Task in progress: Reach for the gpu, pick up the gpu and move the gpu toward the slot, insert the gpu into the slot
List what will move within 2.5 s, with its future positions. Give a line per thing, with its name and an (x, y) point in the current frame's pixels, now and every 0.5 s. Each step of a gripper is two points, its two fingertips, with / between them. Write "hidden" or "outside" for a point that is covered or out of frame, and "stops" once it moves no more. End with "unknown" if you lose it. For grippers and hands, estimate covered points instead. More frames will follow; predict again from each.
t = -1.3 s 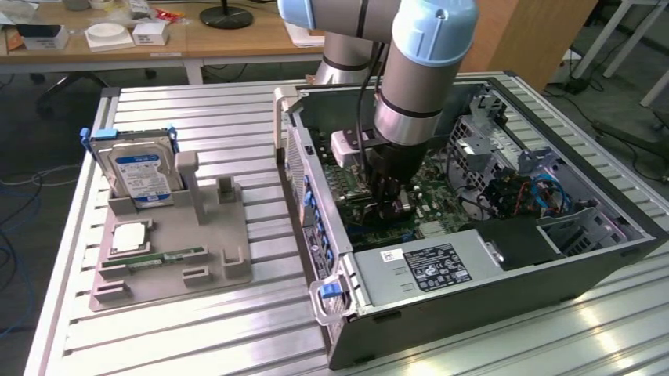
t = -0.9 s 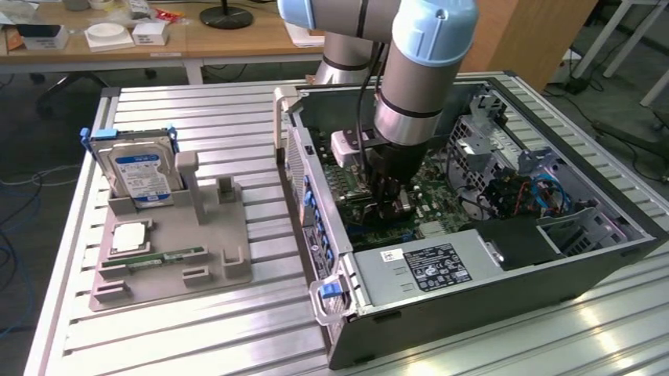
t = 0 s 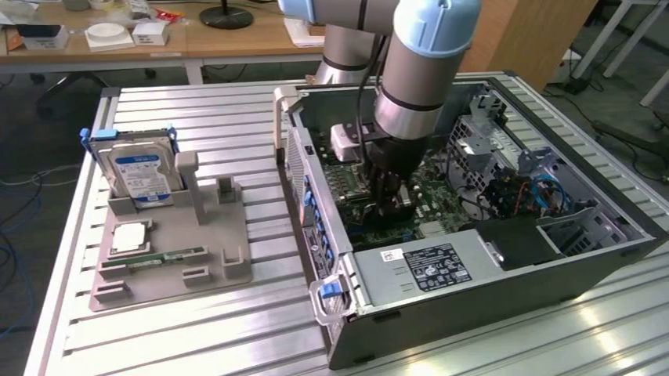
gripper: (373, 209)/(378, 220) (375, 204)/(380, 215) (376, 199)/(381, 211) (377, 201)/(380, 209) stops

